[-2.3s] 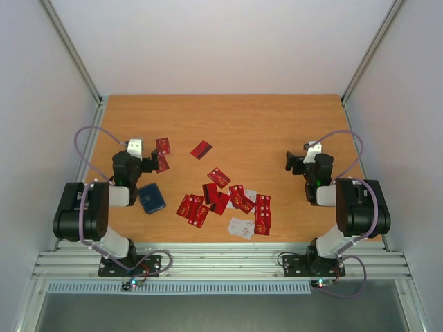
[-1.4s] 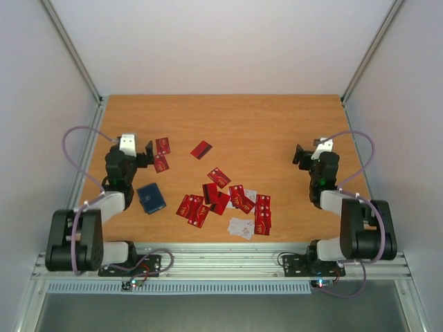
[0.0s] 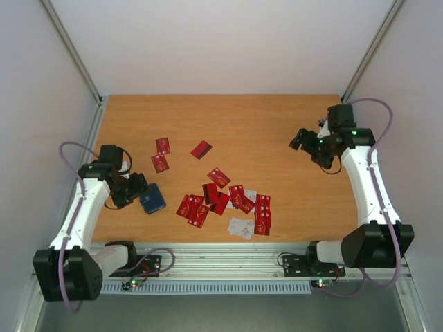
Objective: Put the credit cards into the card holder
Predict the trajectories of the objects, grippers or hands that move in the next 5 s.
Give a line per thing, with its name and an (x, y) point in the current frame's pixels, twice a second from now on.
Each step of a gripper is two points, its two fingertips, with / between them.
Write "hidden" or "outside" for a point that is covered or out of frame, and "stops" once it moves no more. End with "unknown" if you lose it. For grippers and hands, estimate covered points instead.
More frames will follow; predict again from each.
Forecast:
blue card holder: (152, 199) (152, 199) (154, 197) (159, 193) (163, 188) (177, 180) (203, 169) (229, 157) (234, 162) (240, 168) (244, 172)
robot's left gripper: (132, 200)/(150, 189) (134, 202)/(146, 192) (139, 198)/(148, 191) (147, 191)/(149, 189) (149, 182)/(149, 182) (168, 170)/(169, 170) (197, 153)/(197, 153) (217, 147)/(217, 147) (216, 151)/(222, 144) (200, 157)/(214, 157) (225, 168)/(239, 172)
robot's right gripper: (290, 145)/(312, 159) (267, 167)/(290, 178) (267, 169)/(290, 179) (267, 172)/(290, 181) (259, 174)/(282, 181) (245, 172)/(263, 179) (238, 162)/(246, 171) (235, 158)/(238, 163) (237, 158)/(238, 159) (248, 160)/(249, 160) (247, 171)/(248, 171)

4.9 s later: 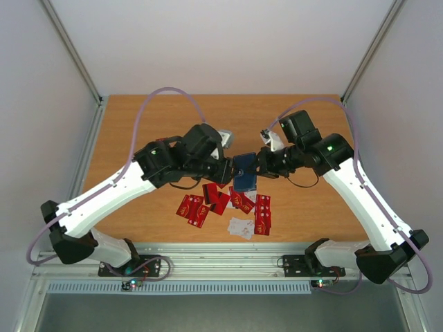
blue card holder: (244, 172) (243, 171) (242, 170) (241, 172) (239, 176) (234, 173) (231, 169) (230, 168) (226, 166) (223, 164) (213, 165)
robot's left gripper: (224, 166)/(237, 171) (229, 170)/(243, 176) (232, 169)/(239, 172) (228, 167)/(228, 167) (172, 171)/(196, 173) (192, 175)/(211, 178) (206, 163)/(220, 165) (201, 167)/(207, 168) (202, 171)/(211, 171) (206, 168)/(210, 168) (195, 165)/(196, 165)
robot's right gripper: (247, 171)/(248, 171) (244, 170)/(246, 170) (243, 168)/(244, 169) (242, 171)/(244, 172) (244, 176)/(245, 177) (235, 169)/(236, 170) (234, 168)/(235, 168) (233, 166)/(234, 166) (229, 164)/(230, 165) (226, 162)/(227, 163) (214, 160)/(217, 163)

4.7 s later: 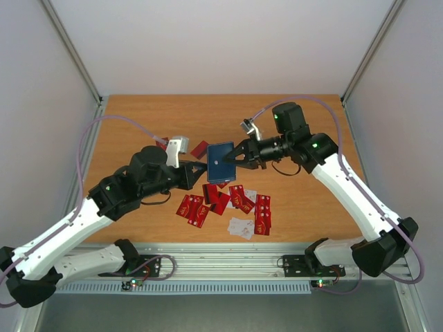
blue card holder: (221, 163) (206, 166) (195, 174) (197, 177) (187, 183) (183, 184) (180, 186) stops
robot's left gripper: (204, 166)/(205, 166) (192, 167)/(193, 167) (188, 167)/(188, 167) (181, 168)/(182, 168) (169, 176)/(170, 176) (159, 186)/(160, 185) (156, 192)/(157, 192) (145, 193)/(157, 190) (155, 169)/(168, 167) (185, 176)/(194, 174) (176, 180)/(184, 180)
robot's right gripper: (224, 161)/(225, 162) (206, 163)/(212, 168) (198, 169)/(205, 174) (201, 169)/(209, 173) (199, 173)/(206, 177) (186, 175)/(194, 177) (189, 178)/(194, 179) (195, 183)/(199, 184) (198, 187)/(202, 187) (206, 180)/(211, 180) (235, 194)/(240, 194)

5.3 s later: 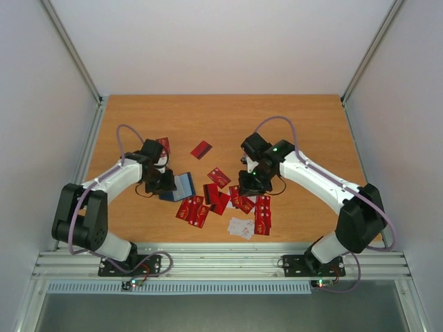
white patterned card: (241, 227) (241, 227) (241, 227) (241, 227) (242, 229) (244, 232) (248, 236) stops
robot's left gripper: (168, 190)/(176, 188) (171, 186)/(182, 183) (207, 197)/(213, 197) (229, 213)/(236, 216) (231, 220)/(239, 224) (233, 220)/(241, 225) (236, 227)/(243, 233) (239, 225)/(245, 229) (241, 231)/(246, 234) (241, 232)/(246, 235) (242, 236)/(247, 239)
robot's right gripper: (239, 195)/(245, 195) (252, 209)/(260, 211) (256, 227)/(268, 233) (258, 227)/(271, 235) (262, 230)/(274, 238) (262, 232)/(275, 240) (256, 235)/(267, 243) (254, 236)/(265, 244) (253, 237)/(264, 245) (253, 238)/(261, 244) (248, 229)/(255, 234)

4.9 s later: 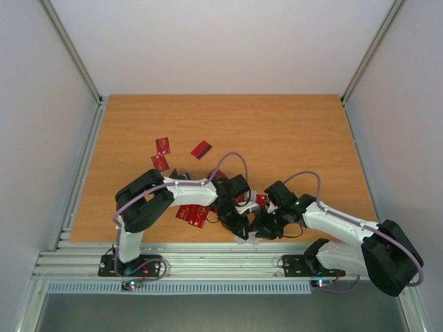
white patterned card: (248, 237) (248, 237) (248, 237) (247, 237) (246, 237) (243, 236) (241, 235) (238, 234) (237, 234) stops
white patterned card: (247, 234) (247, 234) (247, 234) (246, 234) (245, 233) (243, 233) (241, 232) (238, 231) (237, 231) stops
red VIP card: (263, 204) (263, 204) (263, 204) (263, 204) (262, 204) (262, 204) (262, 204) (262, 204) (259, 204) (256, 204) (253, 203)
robot's left gripper: (242, 235)/(247, 239) (240, 236)/(245, 240) (242, 227)/(247, 231) (239, 229)/(245, 234) (234, 239)/(240, 242) (230, 232)/(236, 234) (230, 220)/(236, 223) (232, 213)/(239, 217) (237, 222)/(244, 226) (236, 219)/(242, 223) (231, 229)/(236, 232)
robot's right gripper: (248, 230)/(256, 235) (252, 231)/(260, 236) (252, 241)/(260, 247) (249, 240)/(257, 247) (248, 238)/(257, 243) (239, 222)/(247, 226) (245, 224)/(254, 228) (253, 235)/(263, 240) (246, 239)/(257, 245) (239, 238)/(249, 245) (236, 238)/(246, 245)

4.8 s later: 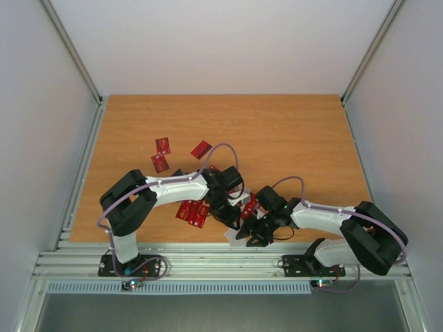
white patterned card: (237, 237) (236, 238) (236, 239) (236, 239) (236, 238) (235, 238) (233, 237) (231, 223) (225, 193) (218, 169) (212, 159)
robot's left gripper: (233, 225)/(238, 229) (232, 232)/(237, 234) (234, 233)/(239, 235) (235, 234)/(240, 236) (237, 235)/(241, 236) (237, 234)/(242, 235) (235, 232)/(240, 233) (225, 207)/(235, 209) (198, 181)/(210, 181) (201, 158)/(205, 155) (207, 146)/(206, 144)
robot's right gripper: (237, 238)/(247, 244) (235, 238)/(246, 245) (235, 242)/(247, 248) (235, 245)/(246, 249) (235, 244)/(244, 247) (238, 243)/(241, 243) (238, 241)/(238, 242) (233, 232)/(233, 232) (229, 206)/(229, 206) (223, 180)/(223, 180) (218, 174)/(218, 175)

